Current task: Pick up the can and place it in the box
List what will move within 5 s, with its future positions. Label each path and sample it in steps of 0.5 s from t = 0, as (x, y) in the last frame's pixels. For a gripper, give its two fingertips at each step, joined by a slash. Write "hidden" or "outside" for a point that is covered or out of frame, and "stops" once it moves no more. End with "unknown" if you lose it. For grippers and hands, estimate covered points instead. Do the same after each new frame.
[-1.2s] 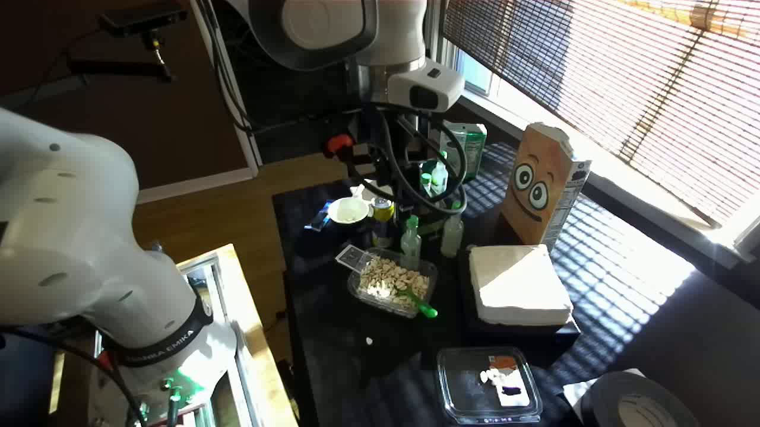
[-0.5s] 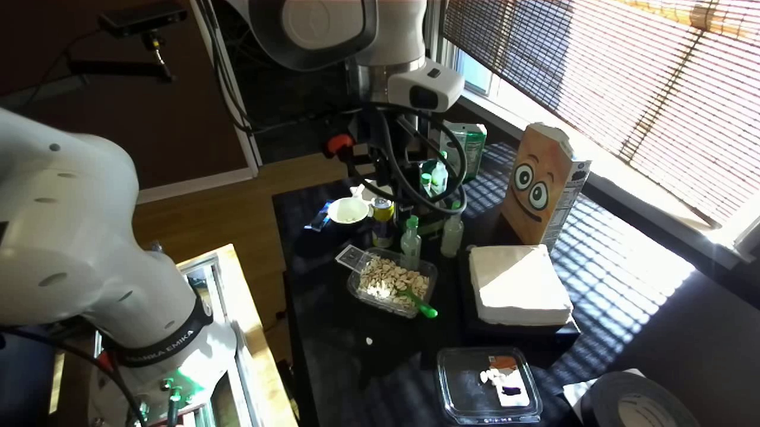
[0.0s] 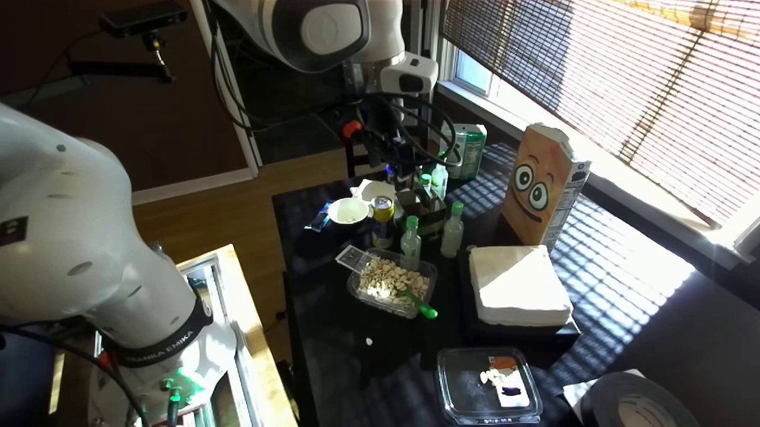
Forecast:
blue and yellow can: (382, 222) (382, 222) (382, 222) (382, 222) (382, 222) (382, 222) (382, 222) (383, 218) (386, 198) (390, 178) (407, 150)
black robot gripper: (395, 187)/(408, 168) (395, 190)/(410, 171) (391, 192)/(407, 173) (377, 199)/(392, 180) (378, 214)/(394, 197) (379, 218)/(393, 203) (380, 221)/(392, 208) (380, 218)/(391, 206) (383, 192)/(394, 181) (386, 166)/(398, 155) (403, 136)/(416, 127)

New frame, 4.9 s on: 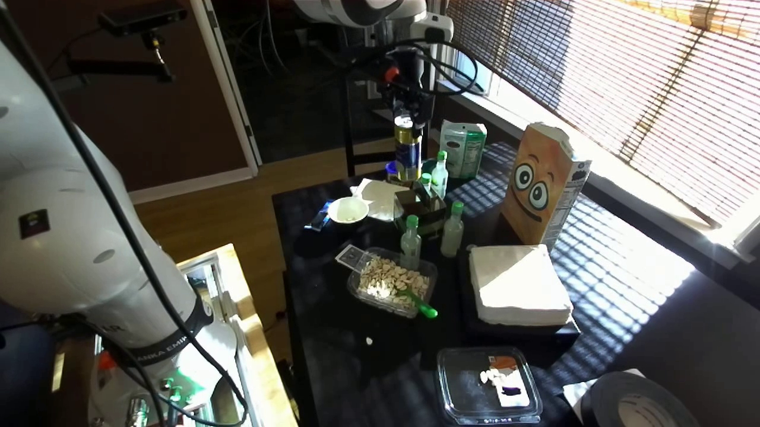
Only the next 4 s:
blue and yellow can: (407, 148) (404, 162) (404, 179) (410, 183) (412, 187) (410, 194) (410, 206) (410, 213) (411, 219)
black robot gripper: (404, 134)/(417, 125) (400, 150)/(413, 140) (402, 167)/(414, 156) (407, 171)/(419, 162) (408, 175)/(420, 166) (408, 183)/(420, 173) (407, 196)/(419, 185) (407, 204)/(419, 193) (407, 211)/(419, 200)

